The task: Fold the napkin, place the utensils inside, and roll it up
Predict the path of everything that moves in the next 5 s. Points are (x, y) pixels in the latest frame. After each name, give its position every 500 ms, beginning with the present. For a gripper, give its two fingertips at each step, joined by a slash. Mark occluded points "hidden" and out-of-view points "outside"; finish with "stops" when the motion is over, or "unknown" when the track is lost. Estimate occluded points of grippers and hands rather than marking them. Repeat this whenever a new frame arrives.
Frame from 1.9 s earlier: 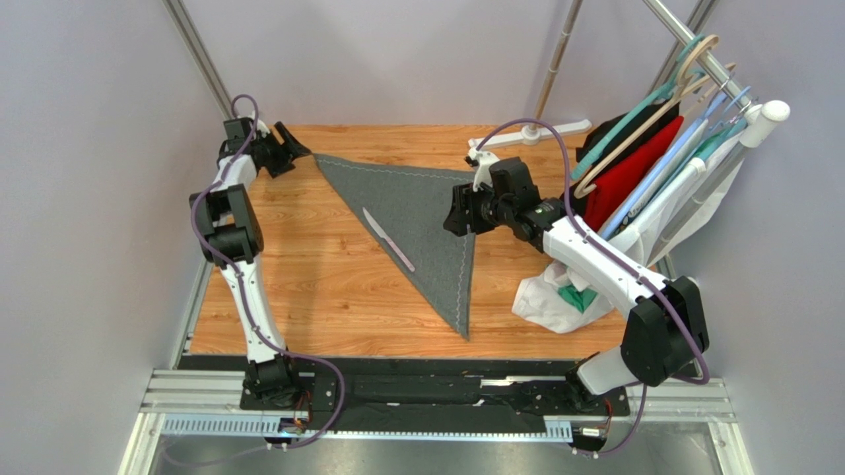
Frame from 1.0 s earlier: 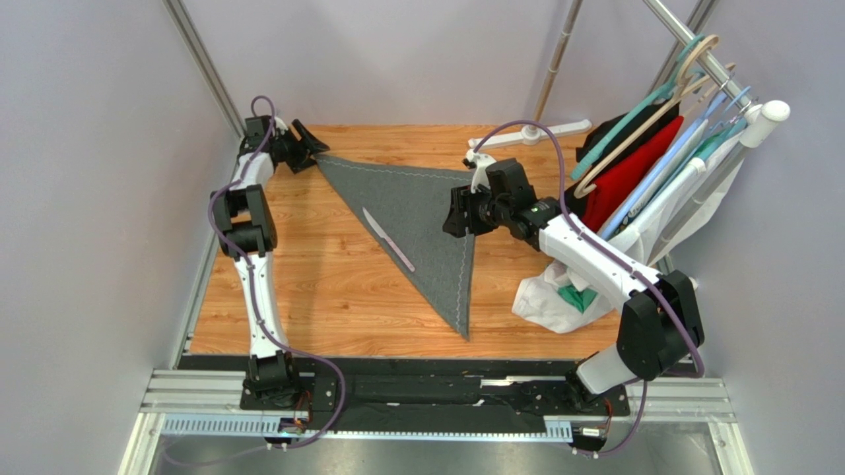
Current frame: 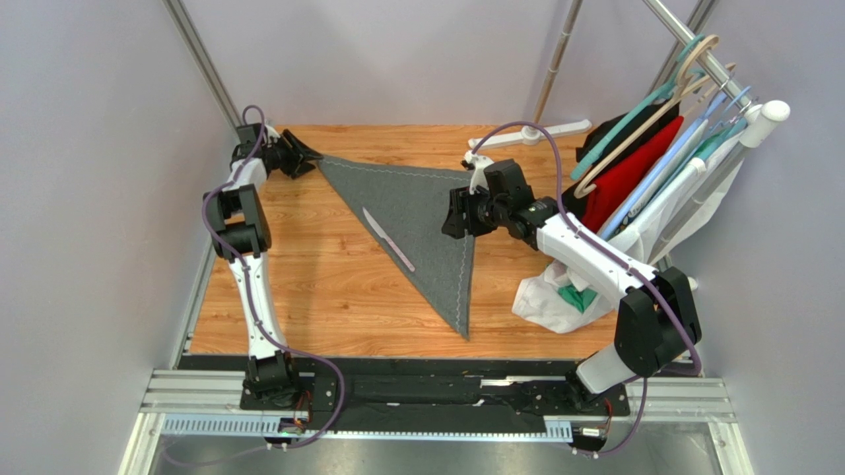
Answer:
gray cloth napkin: (419, 222) (419, 222) (419, 222) (419, 221) (420, 219) (424, 225) (426, 228) (428, 230) stops
robot's left gripper: (314, 166)/(321, 155) (317, 164)/(320, 159) (320, 160)/(320, 160) (324, 155)/(324, 155) (335, 133)/(335, 133) (374, 158)/(374, 158) (392, 185)/(392, 185) (404, 200)/(404, 200) (414, 216)/(414, 216) (412, 228)/(412, 228) (411, 239)/(411, 239)

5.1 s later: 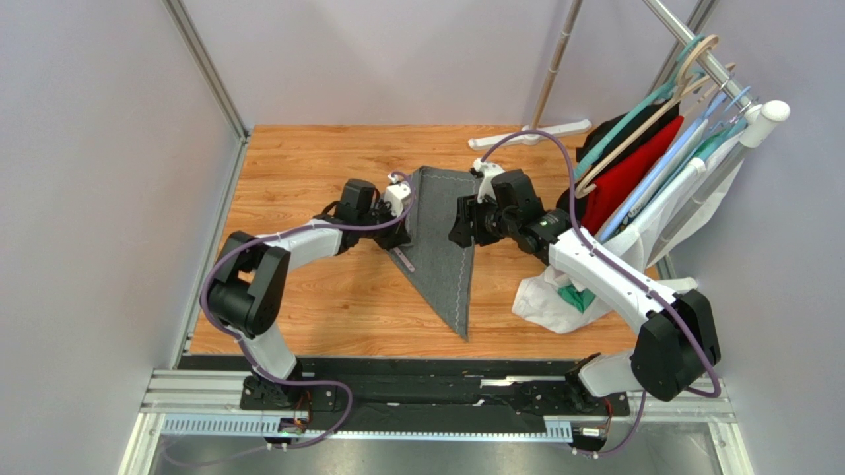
robot's left gripper: (411, 240)/(411, 240) (407, 247)/(407, 247) (405, 252)/(407, 254) (400, 244)/(419, 260) (389, 239)/(413, 249) (384, 261)/(407, 261) (392, 261)/(406, 259) (389, 263)/(406, 261) (377, 254)/(402, 254) (370, 259)/(396, 259) (367, 260)/(394, 259)
robot's right gripper: (450, 237)/(468, 233) (448, 238)/(467, 234) (448, 241)/(467, 236) (450, 242)/(469, 237) (454, 245)/(473, 240) (454, 306)/(472, 299) (459, 333)/(472, 330) (465, 334)/(470, 333) (455, 329)/(466, 325) (448, 339)/(459, 332) (449, 334)/(460, 326)

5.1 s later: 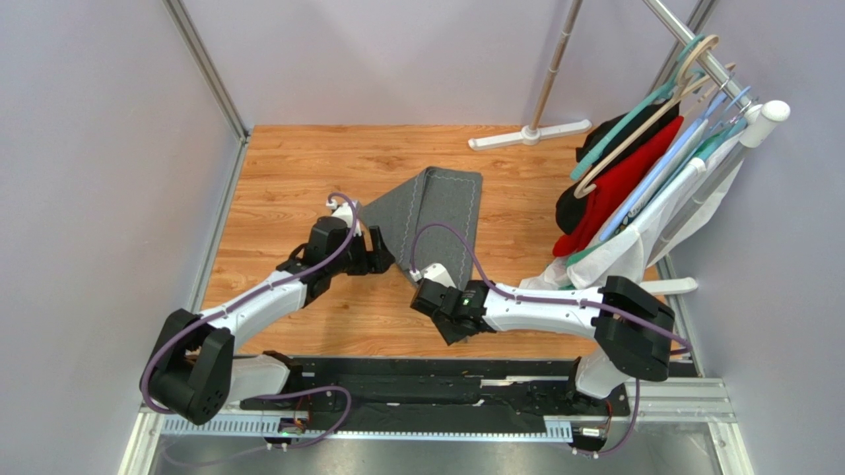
gray cloth napkin: (430, 235) (430, 235) (430, 235) (429, 232) (427, 226) (423, 222) stops
robot's left gripper: (367, 260)/(393, 259) (367, 260)/(393, 258) (366, 258)/(391, 256) (351, 250)/(376, 246) (345, 257)/(370, 252) (341, 258)/(366, 252) (338, 259)/(363, 252) (340, 260)/(364, 253) (371, 259)/(390, 250) (385, 258)/(401, 249) (382, 261)/(399, 253)
robot's right gripper: (450, 334)/(460, 327) (455, 340)/(463, 334) (458, 337)/(458, 337) (452, 316)/(452, 316) (437, 280)/(437, 280) (413, 253)/(413, 253) (395, 231)/(395, 231) (390, 222)/(390, 222) (401, 225)/(401, 225) stops

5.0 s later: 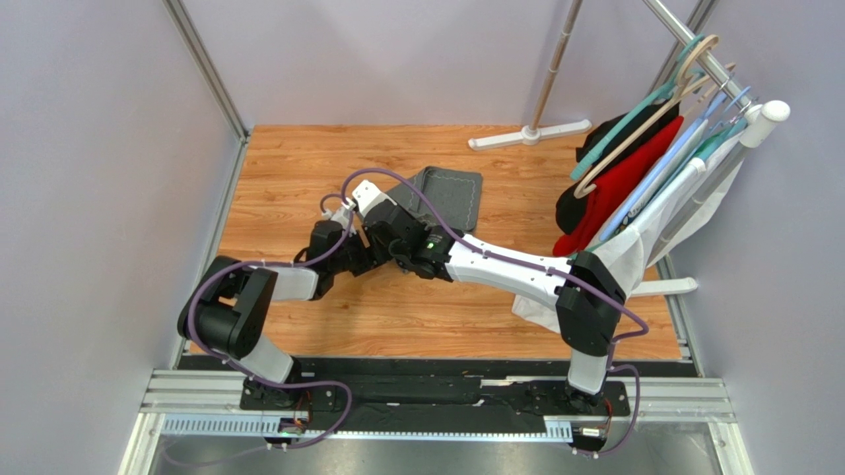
robot's left gripper: (380, 262)/(398, 254) (385, 260)/(402, 254) (391, 261)/(403, 258) (386, 268)/(405, 263) (363, 282)/(384, 273) (334, 264)/(356, 251) (343, 253)/(357, 243) (344, 242)/(354, 235) (345, 241)/(355, 235) (345, 243)/(357, 234) (360, 236)/(368, 229)
robot's right gripper: (402, 219)/(402, 219) (401, 220)/(401, 220) (401, 219)/(401, 219) (393, 208)/(393, 208) (380, 207)/(380, 207) (366, 202)/(366, 202) (362, 194)/(362, 194) (363, 190)/(363, 190) (367, 195)/(367, 195) (362, 190)/(382, 178) (391, 184)/(414, 174)

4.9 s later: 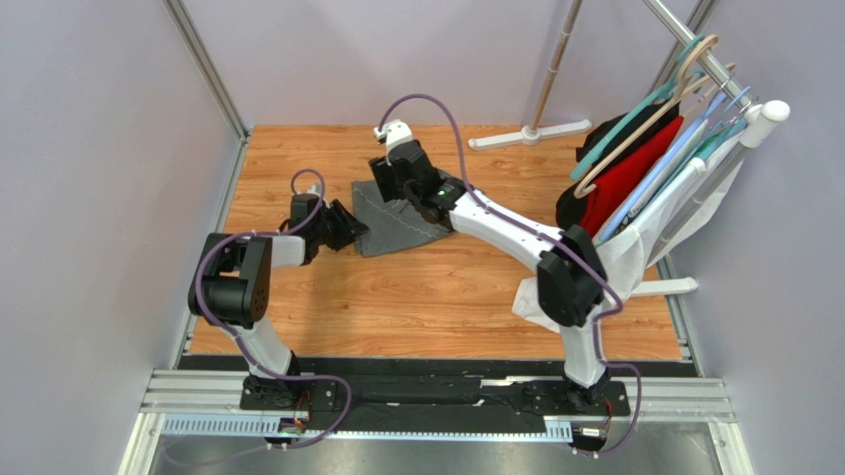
gray cloth napkin: (409, 210) (412, 215) (418, 224) (419, 223) (419, 223) (419, 226) (419, 234) stops
robot's left gripper: (358, 236)/(367, 228) (372, 249)/(376, 245) (383, 270)/(399, 262) (338, 226)/(362, 216) (347, 206)/(369, 200) (357, 225)/(377, 217) (359, 259)/(379, 250) (346, 260)/(368, 252) stops
robot's right gripper: (386, 182)/(409, 171) (413, 224)/(435, 214) (428, 243)/(451, 234) (423, 272)/(443, 266) (423, 272)/(444, 270) (428, 263)/(449, 264) (436, 264)/(458, 261) (408, 281)/(426, 268) (406, 291)/(418, 277) (414, 284)/(420, 276) (415, 278)/(415, 278)

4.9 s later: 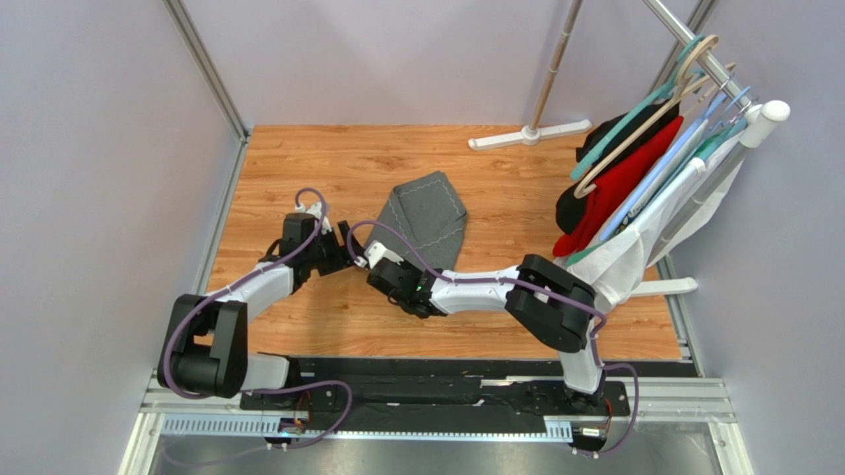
robot's right gripper: (416, 277)/(416, 277) (405, 289)/(405, 289) (409, 284)/(409, 284) (402, 279)/(422, 260) (433, 296)/(459, 285) (422, 298)/(442, 281) (426, 291)/(437, 280) (428, 293)/(437, 283) (437, 283)/(438, 281) (438, 283)/(440, 281) (430, 287)/(442, 270)

